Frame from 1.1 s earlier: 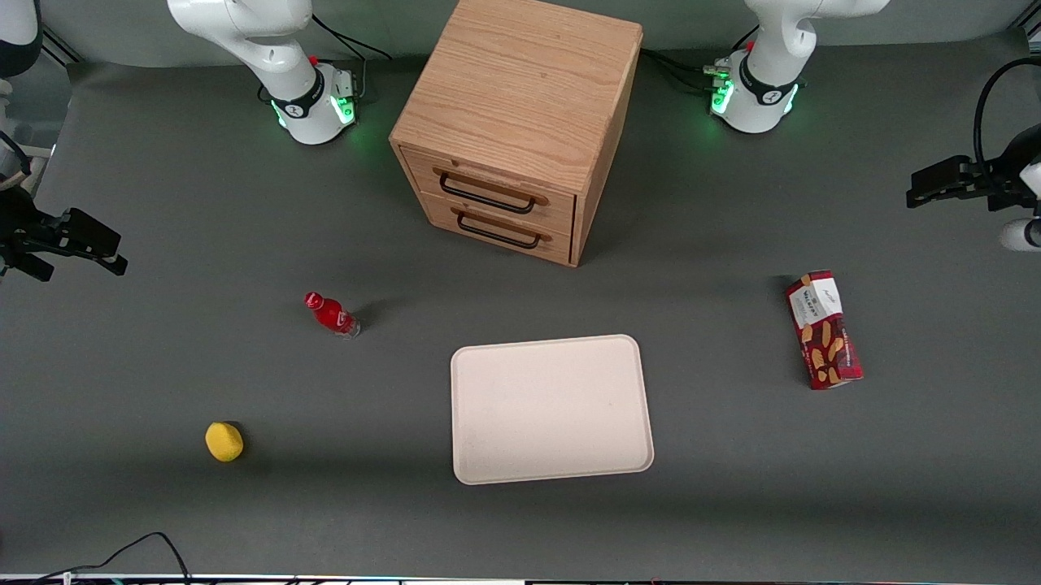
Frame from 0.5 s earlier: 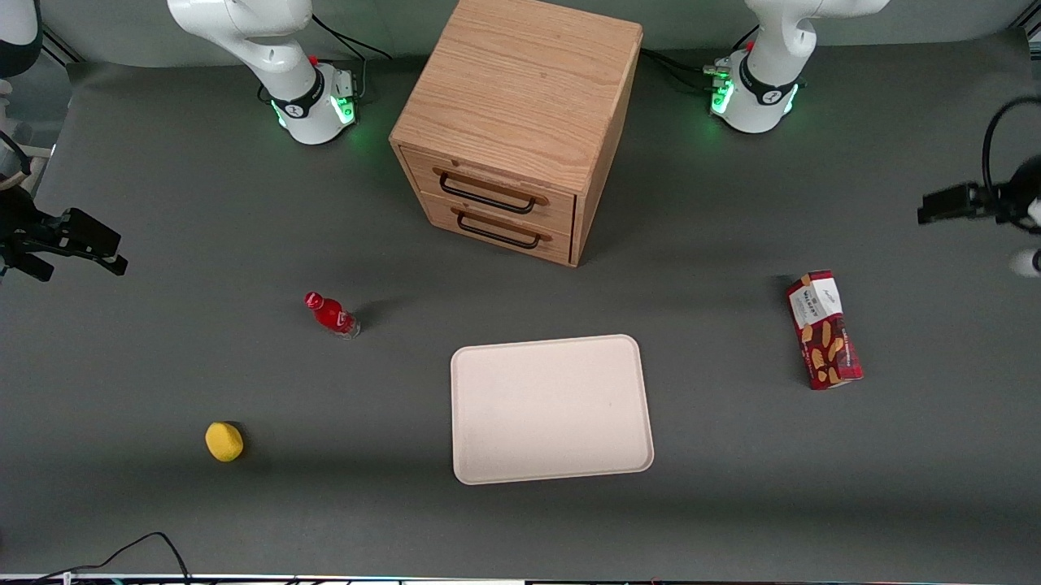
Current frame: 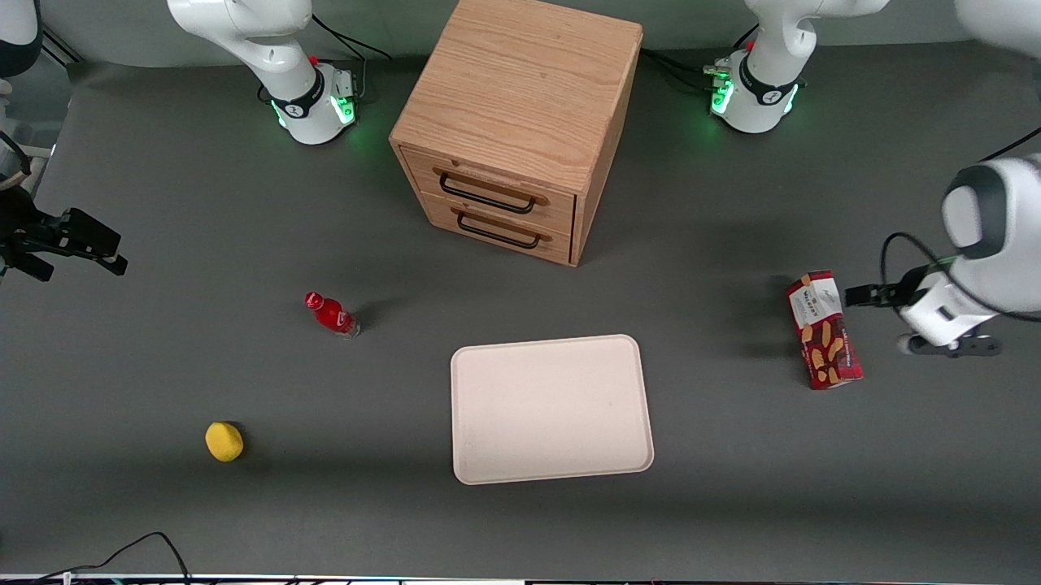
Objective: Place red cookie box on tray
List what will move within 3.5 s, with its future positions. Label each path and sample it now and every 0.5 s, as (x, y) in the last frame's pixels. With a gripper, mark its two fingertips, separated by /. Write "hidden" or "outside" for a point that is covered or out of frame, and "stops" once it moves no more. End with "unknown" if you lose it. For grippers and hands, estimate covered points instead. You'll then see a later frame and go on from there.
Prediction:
red cookie box: (825, 330) (825, 330) (837, 331) (901, 316) (772, 346) (655, 376) (627, 392) (628, 392)
gripper: (854, 298)/(906, 299) (823, 323)/(853, 322) (834, 328)/(839, 327) (897, 313)/(901, 312) (759, 301)/(763, 300) (645, 378)/(648, 378) (629, 392)/(653, 389) (688, 360)/(743, 348)

